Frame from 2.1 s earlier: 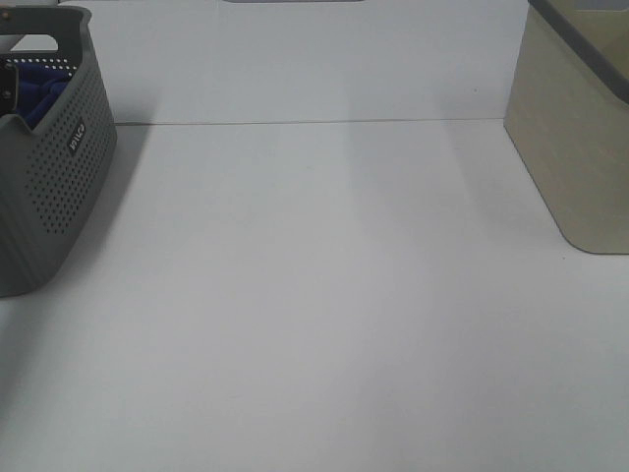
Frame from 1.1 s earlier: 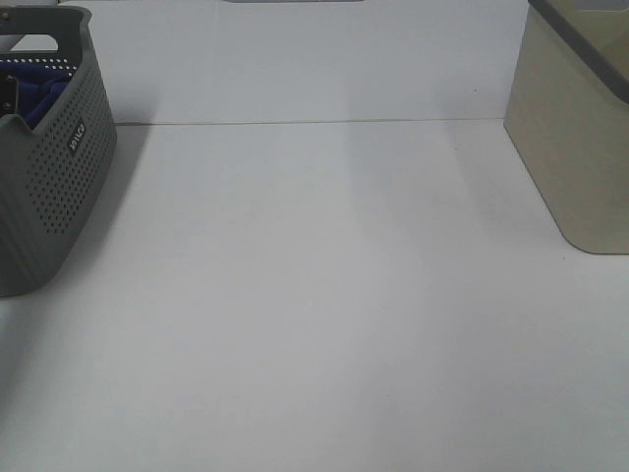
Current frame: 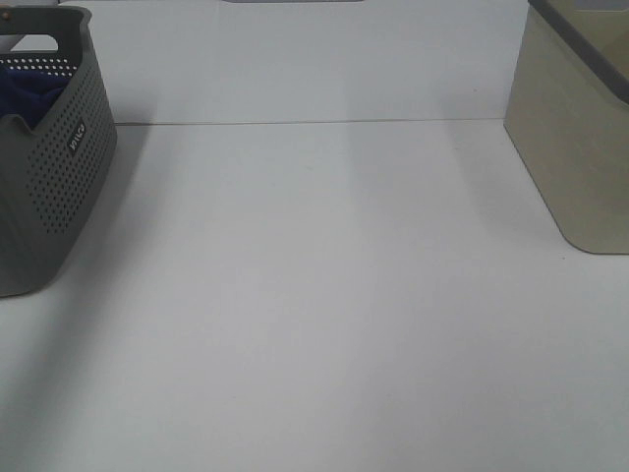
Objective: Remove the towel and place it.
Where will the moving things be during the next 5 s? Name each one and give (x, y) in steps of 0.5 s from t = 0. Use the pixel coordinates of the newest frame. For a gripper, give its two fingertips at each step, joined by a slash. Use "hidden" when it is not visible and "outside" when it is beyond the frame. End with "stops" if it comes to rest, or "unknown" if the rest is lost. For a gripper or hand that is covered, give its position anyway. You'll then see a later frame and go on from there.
blue towel: (26, 95) (43, 62) (92, 52) (151, 66) (156, 70) (164, 72) (172, 74) (177, 77) (180, 77) (183, 64) (136, 50)
right gripper: outside outside outside (409, 189)/(443, 127) (307, 186)/(331, 124) (275, 143)/(296, 87) (267, 135)/(290, 86) (271, 140)/(285, 114) (275, 136)/(281, 128) (320, 70)/(324, 64) outside

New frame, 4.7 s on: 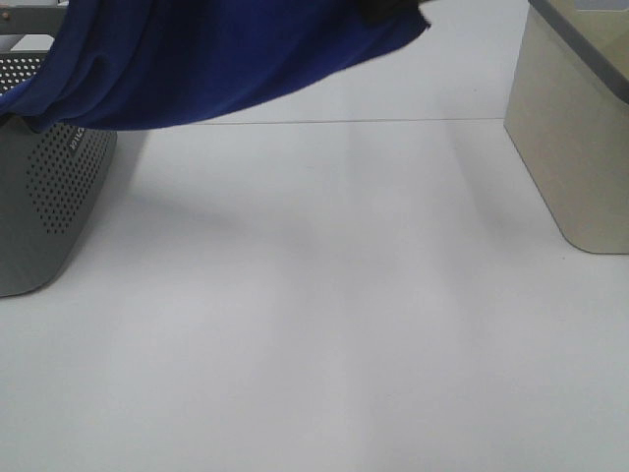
blue towel: (187, 53) (108, 49) (258, 79) (331, 91) (298, 74) (318, 67) (304, 73) (305, 77) (310, 82) (306, 85) (321, 101)
right gripper: (364, 18)/(368, 12) outside outside outside outside outside outside outside outside outside (533, 77)/(542, 83)

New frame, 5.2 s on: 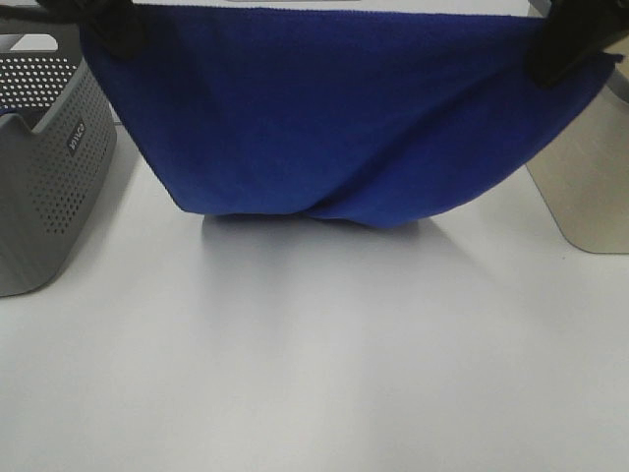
blue towel: (332, 110) (328, 193) (325, 272) (327, 320) (326, 332) stops
left gripper: (126, 56)/(136, 53) (95, 216)/(107, 212) (69, 354)/(83, 350) outside outside outside outside outside outside outside outside
right gripper: (533, 77)/(542, 83) (563, 212)/(573, 219) (590, 328)/(599, 336) outside outside outside outside outside outside outside outside

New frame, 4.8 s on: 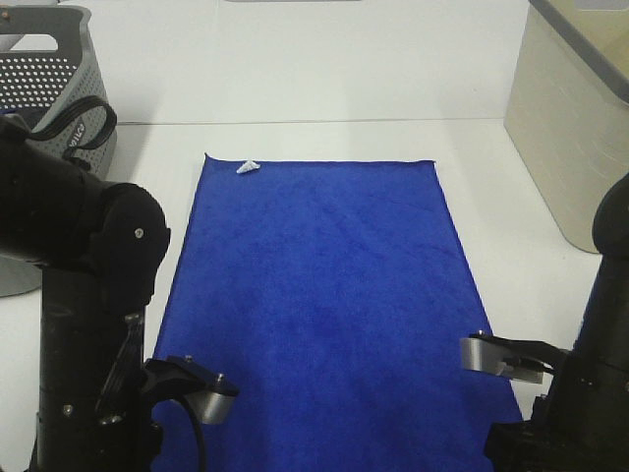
left gripper: outside outside (107, 198)/(159, 216) (116, 167)/(172, 180) (137, 135)/(197, 141) (170, 157)/(225, 161) (171, 181)/(224, 187) (176, 184)/(228, 189) (180, 184)/(231, 189) (197, 183)/(247, 189) (228, 183)/(260, 188)
right gripper: outside (511, 464)/(575, 453) (502, 293)/(567, 287) (476, 170)/(541, 168) (444, 118)/(506, 117) (427, 148)/(483, 146) (418, 173)/(471, 170) (410, 181)/(460, 178) (406, 184)/(455, 183) (393, 187)/(441, 184) (388, 188)/(417, 183)

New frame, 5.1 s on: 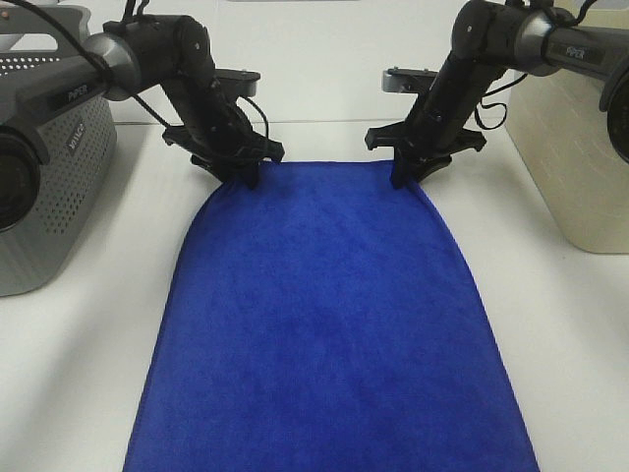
blue towel: (326, 332) (327, 324) (328, 309) (328, 302) (327, 304) (326, 306) (326, 309) stops
left gripper: (230, 184)/(253, 188) (237, 164)/(243, 165) (235, 129)/(241, 129) (237, 112)/(243, 112) (243, 117)/(249, 117) (247, 123)/(254, 122) (246, 130)/(257, 127) (246, 138)/(261, 131) (210, 103)/(250, 105) (171, 65)/(239, 77) outside
right gripper: (396, 188)/(413, 183) (402, 163)/(408, 160) (398, 123)/(404, 121) (395, 105)/(401, 103) (393, 110)/(399, 108) (390, 116)/(401, 114) (385, 123)/(409, 119) (379, 130)/(418, 124) (389, 92)/(439, 90) (401, 51)/(461, 53) outside

